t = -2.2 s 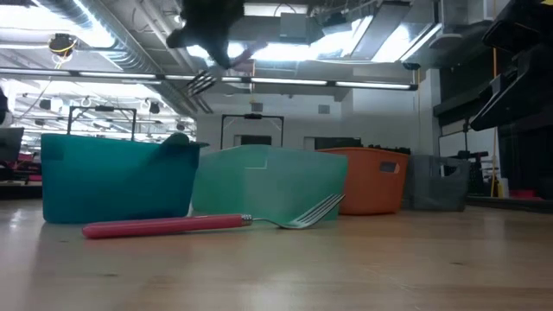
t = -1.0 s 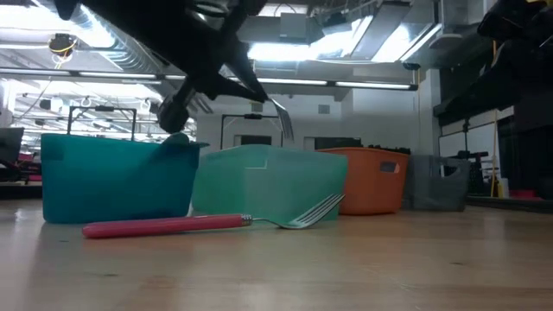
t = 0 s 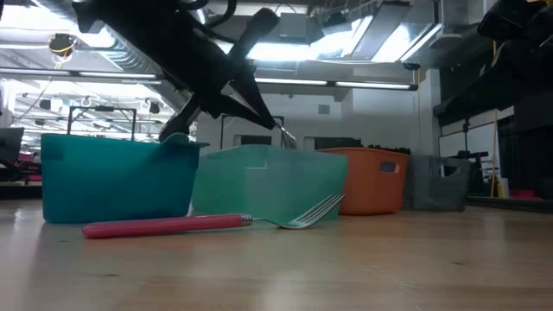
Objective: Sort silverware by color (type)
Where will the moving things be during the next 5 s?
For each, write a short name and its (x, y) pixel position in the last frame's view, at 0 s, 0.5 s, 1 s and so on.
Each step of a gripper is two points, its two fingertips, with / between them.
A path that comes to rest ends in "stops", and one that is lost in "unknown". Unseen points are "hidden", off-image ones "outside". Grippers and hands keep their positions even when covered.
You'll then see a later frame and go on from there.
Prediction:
robot's left gripper: (273, 126)/(273, 126) (273, 131)/(273, 131) (269, 136)/(276, 128) (270, 139)/(278, 129) (273, 137)/(281, 127) (296, 104)/(303, 94) (338, 26)/(344, 16) outside outside (246, 21)/outside (238, 119)/(247, 102)

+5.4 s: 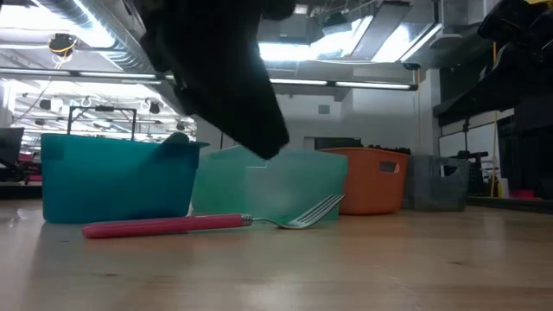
pink-handled fork: (213, 221) (213, 221) (213, 221) (213, 221) (213, 222) (217, 216) (229, 180) (240, 144) (248, 120) (245, 142) (247, 149)
robot's left gripper: (273, 153)/(280, 143) (239, 175)/(245, 174) (239, 191)/(247, 192) (239, 224)/(247, 229) (235, 237)/(240, 241) (248, 226)/(251, 228) (333, 107)/(336, 105) (308, 103)/(306, 105) (245, 122)/(241, 123) (249, 148)/(244, 149) (255, 161)/(250, 162)

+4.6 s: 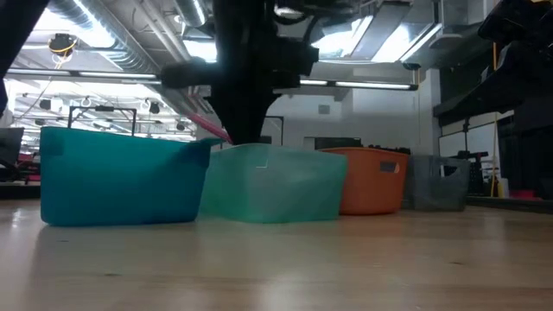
robot's left gripper: (249, 153)/(244, 155) (258, 160)/(252, 163) (267, 159)/(257, 163) (279, 147)/(272, 149) (294, 116)/(294, 117) (270, 127)/(273, 128) (252, 151)/(256, 152) (242, 182)/(247, 183) (238, 195)/(243, 196) (245, 189)/(251, 190) (238, 198)/(244, 199)

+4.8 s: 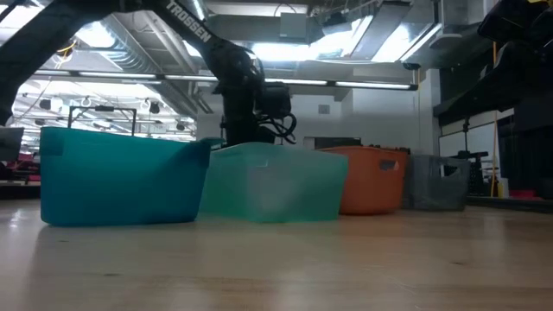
orange plastic basket: (361, 180) (346, 168) (354, 176) (357, 179) stops
robot's left gripper: (241, 197)/(247, 197) (238, 198)/(244, 199) (243, 197)/(249, 198) (242, 197)/(248, 198) (240, 198)/(246, 198) (235, 198)/(241, 199) (235, 198)/(241, 198) (230, 201)/(235, 202) (230, 203)/(232, 203) (234, 200)/(235, 200) (259, 172)/(260, 172)
robot's right gripper: (458, 104)/(454, 109) (458, 104)/(454, 109) (458, 104)/(454, 109) (458, 104)/(454, 109) (458, 104)/(454, 109) (458, 104)/(454, 109) (459, 104)/(454, 109) (458, 104)/(454, 109) (456, 85)/(451, 92) (454, 26)/(446, 35) (448, 25)/(439, 33)

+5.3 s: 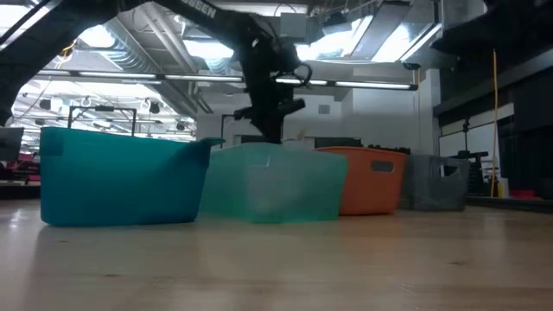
slim reddish fork: (272, 145) (287, 125) (301, 111) (313, 103) hidden hidden hidden hidden hidden hidden hidden
robot's left gripper: (276, 147)/(277, 147) (290, 127)/(291, 127) (303, 113)/(304, 113) (314, 106)/(315, 106) (329, 103)/(329, 103) (308, 142)/(307, 143) (301, 164)/(299, 165) (309, 161)/(305, 164) (314, 157)/(311, 159) (287, 82)/(287, 82) (193, 66)/(193, 66)
robot's right gripper: (447, 32)/(438, 40) (458, 49)/(448, 57) (456, 62)/(447, 70) (452, 69)/(442, 76) (452, 73)/(443, 80) stops

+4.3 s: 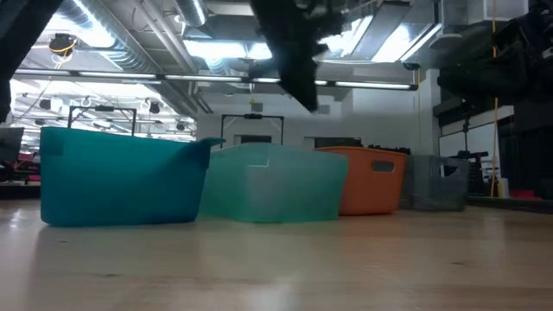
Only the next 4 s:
robot's left gripper: (315, 115)/(315, 115) (229, 58)/(229, 58) (167, 88)/(167, 88) (157, 103)/(157, 103) (148, 67)/(148, 66) (141, 46)/(141, 46) (141, 70)/(141, 70) (144, 77)/(144, 77) (144, 78)/(144, 78)

